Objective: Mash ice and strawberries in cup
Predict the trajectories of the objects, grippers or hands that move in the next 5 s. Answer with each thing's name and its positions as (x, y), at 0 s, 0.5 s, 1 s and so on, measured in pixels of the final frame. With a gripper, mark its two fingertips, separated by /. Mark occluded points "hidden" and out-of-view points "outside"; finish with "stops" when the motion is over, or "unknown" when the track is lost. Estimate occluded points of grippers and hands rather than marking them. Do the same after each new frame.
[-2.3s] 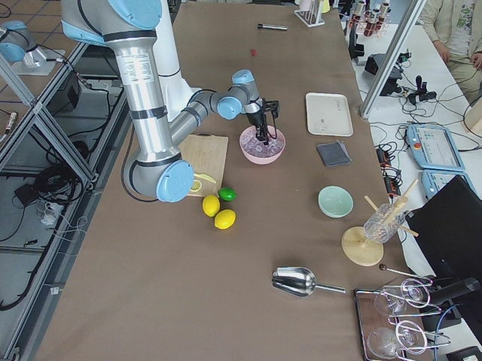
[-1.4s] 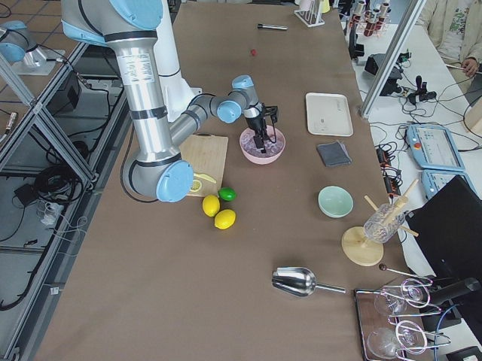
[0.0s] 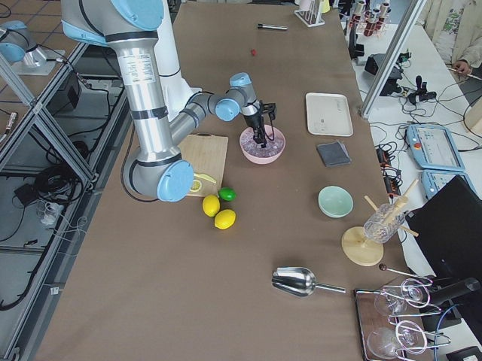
clear ice cube: (263, 145) (266, 131) (269, 117) (272, 103) (265, 98) (256, 93) (250, 94) (248, 96) (246, 99) hidden hidden
robot's right gripper: (265, 144)/(264, 147) (265, 138)/(264, 141) (272, 123)/(272, 126) (276, 101)/(276, 104) (267, 90)/(267, 93) (257, 90)/(258, 93) (251, 92)/(252, 95) stops

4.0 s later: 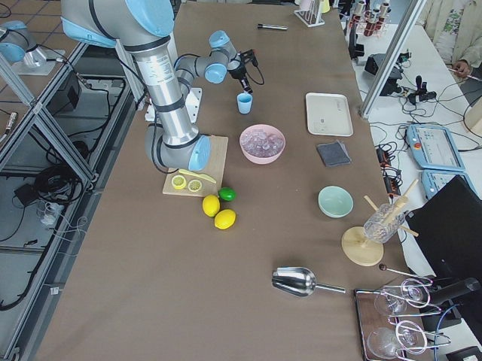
robot's left gripper: outside outside outside/(308, 1) outside/(308, 1) outside/(308, 0) outside/(305, 2) (302, 10)/(295, 14) (290, 28)/(282, 31) (274, 43)/(265, 45) (267, 49)/(257, 51) (265, 49)/(254, 50)
robot's right gripper: (250, 89)/(251, 92) (251, 91)/(252, 94) (248, 91)/(250, 94) (247, 82)/(252, 94) (264, 83)/(270, 97) (285, 96)/(289, 112) (293, 118)/(297, 135) (299, 133)/(301, 151) (301, 146)/(301, 164) (302, 153)/(301, 172) (303, 158)/(302, 177)

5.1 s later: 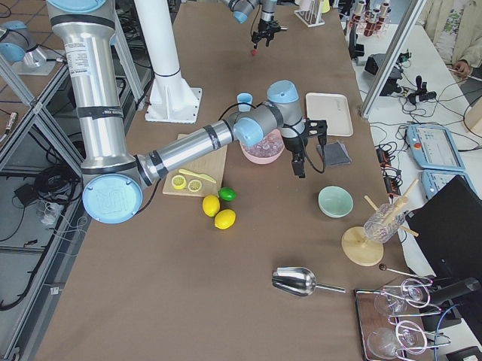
red strawberry: (254, 53) (254, 53) (254, 53) (254, 53) (256, 50) (259, 48) (269, 45) (272, 50) (261, 66) (253, 79) (252, 85)
robot's left gripper: (265, 48)/(254, 50) (262, 50)/(250, 52) (258, 52)/(247, 53) (255, 52)/(247, 53) (254, 54)/(248, 54) (256, 52)/(252, 53) (270, 46)/(265, 47) (279, 48)/(275, 48) (268, 65)/(263, 64) (252, 83)/(247, 83) (250, 89)/(245, 89)

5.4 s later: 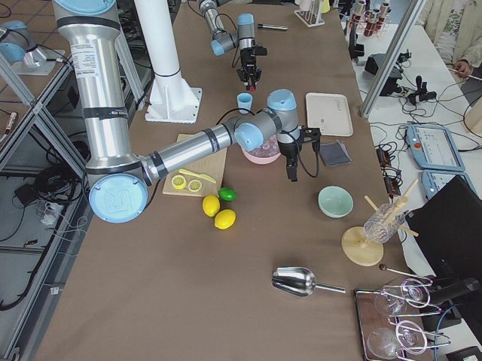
robot's left gripper: (252, 91)/(247, 91) (254, 93)/(249, 93) (251, 94)/(247, 95) (249, 95)/(244, 95) (254, 92)/(242, 92) (270, 79)/(256, 79) (288, 60)/(277, 60) (299, 36)/(292, 38) (298, 13)/(295, 17) (294, 1)/(293, 7) (290, 4)/(290, 11)
robot's right gripper: (295, 163)/(295, 181) (295, 163)/(294, 181) (295, 163)/(294, 181) (295, 163)/(294, 181) (295, 163)/(294, 181) (295, 162)/(294, 180) (293, 157)/(292, 176) (294, 151)/(294, 169) (291, 145)/(293, 163) (294, 146)/(297, 164) (300, 159)/(306, 178)

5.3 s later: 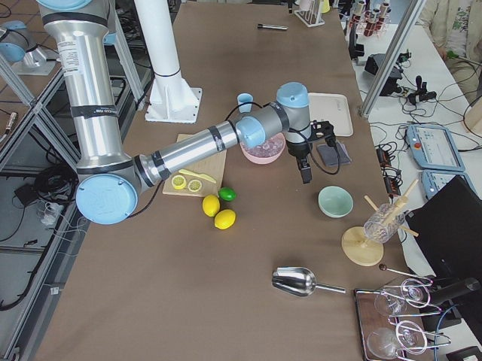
steel muddler with black tip: (273, 27) (273, 27) (273, 27) (273, 27) (273, 27) (273, 27) (273, 27) (276, 24) (284, 19) (288, 23) (290, 29)
robot's left gripper: (289, 9)/(289, 15) (288, 17)/(287, 24) (285, 22)/(283, 29) (282, 25)/(280, 31) (282, 26)/(281, 32) (282, 28)/(281, 32) (282, 29)/(280, 32) (282, 29)/(282, 31) (293, 22)/(292, 24) (305, 16)/(304, 17) (305, 24)/(303, 24)
robot's right gripper: (300, 163)/(306, 182) (301, 166)/(307, 185) (303, 169)/(309, 188) (305, 171)/(312, 190) (306, 171)/(313, 189) (307, 170)/(313, 189) (307, 171)/(314, 189) (308, 170)/(314, 188) (308, 169)/(315, 187) (309, 164)/(317, 182) (312, 165)/(320, 182)

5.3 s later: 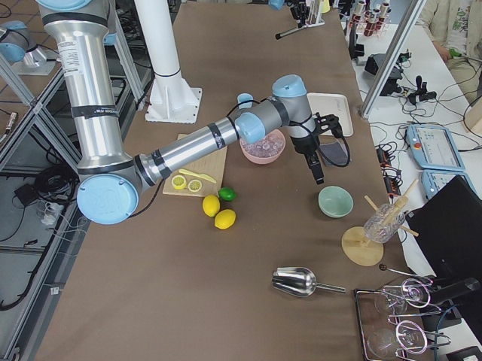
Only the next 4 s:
steel muddler with black tip: (291, 32) (276, 48) (264, 61) (258, 64) (259, 63) (259, 66) (259, 68) (259, 70) (258, 72)
robot's left gripper: (302, 31)/(299, 31) (289, 44)/(286, 43) (274, 60)/(271, 58) (273, 60)/(269, 57) (272, 56)/(267, 53) (268, 64)/(263, 62) (268, 60)/(263, 58) (267, 58)/(262, 56) (266, 62)/(261, 61)
robot's right gripper: (313, 166)/(320, 183) (312, 172)/(318, 190) (312, 177)/(318, 195) (313, 179)/(319, 197) stops

